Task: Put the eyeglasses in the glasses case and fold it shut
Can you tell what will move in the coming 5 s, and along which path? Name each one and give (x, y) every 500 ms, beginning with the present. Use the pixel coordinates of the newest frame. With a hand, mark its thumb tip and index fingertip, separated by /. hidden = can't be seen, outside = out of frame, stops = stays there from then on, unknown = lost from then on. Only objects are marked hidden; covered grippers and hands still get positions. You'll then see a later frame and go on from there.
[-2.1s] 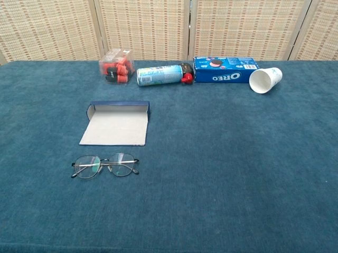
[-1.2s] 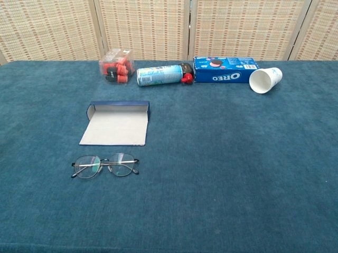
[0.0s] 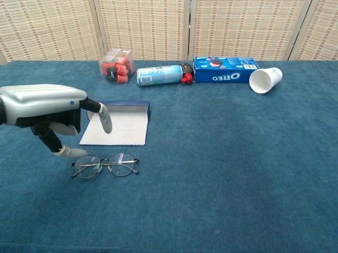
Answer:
wire-frame eyeglasses: (105, 166) (105, 166) (105, 168) (97, 175) (97, 175) (97, 175) (95, 175) (94, 170) (100, 143) (119, 120) (131, 116)
left robot hand: (86, 153)/(108, 132) (93, 167)/(118, 143) (97, 182)/(123, 161) (91, 184)/(111, 168) (94, 177)/(106, 164) (97, 175)/(102, 167) (96, 171)/(97, 168) (94, 166)/(94, 163) (98, 141)/(98, 138) (118, 118)/(117, 115) (131, 114)/(130, 111)

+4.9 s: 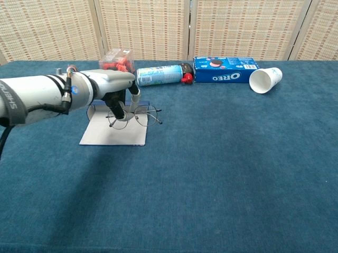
wire-frame eyeglasses: (133, 116) (125, 114) (117, 114) (118, 119) (118, 119) (117, 118) (114, 115) (114, 112) stops
left robot hand: (133, 115)/(132, 111) (124, 112)/(124, 109) (117, 112)/(116, 110) (115, 118)/(115, 110) (121, 116)/(139, 76) (120, 116)/(136, 78) (116, 111)/(132, 74) (111, 103)/(127, 67) (114, 105)/(127, 71) (104, 111)/(128, 66) (94, 128)/(123, 82)

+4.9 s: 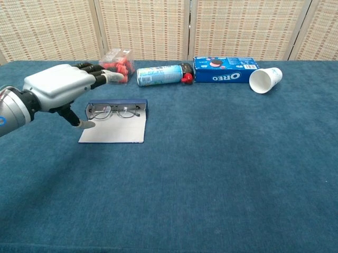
wire-frame eyeglasses: (114, 112) (114, 112) (114, 112) (114, 112) (115, 110) (118, 108) (122, 105) (124, 104) (123, 104) (120, 106) (95, 119)
blue folding glasses case: (115, 121) (115, 121) (115, 121) (115, 120) (116, 119) (119, 116) (123, 110) (125, 106) (125, 107) (122, 108) (91, 121)
left robot hand: (95, 124)/(123, 77) (92, 141)/(123, 98) (92, 144)/(121, 103) (93, 145)/(120, 103) (93, 142)/(119, 100) (94, 136)/(119, 94) (102, 121)/(121, 79) (112, 113)/(122, 85) (116, 114)/(118, 105) (111, 116)/(111, 110) (73, 123)/(73, 119)

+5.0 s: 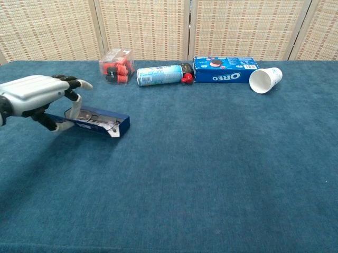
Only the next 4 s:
wire-frame eyeglasses: (95, 119) (70, 135) hidden hidden hidden hidden hidden hidden hidden
blue folding glasses case: (91, 121) (66, 137) (69, 131) (74, 126) (76, 125) (76, 125) (76, 125) (80, 125) (79, 125)
left robot hand: (73, 123)/(73, 119) (48, 137)/(48, 131) (58, 127)/(59, 120) (67, 119)/(70, 111) (74, 115)/(88, 99) (65, 120)/(90, 93) (68, 129)/(89, 109) (74, 129)/(91, 107) (71, 129)/(94, 89)

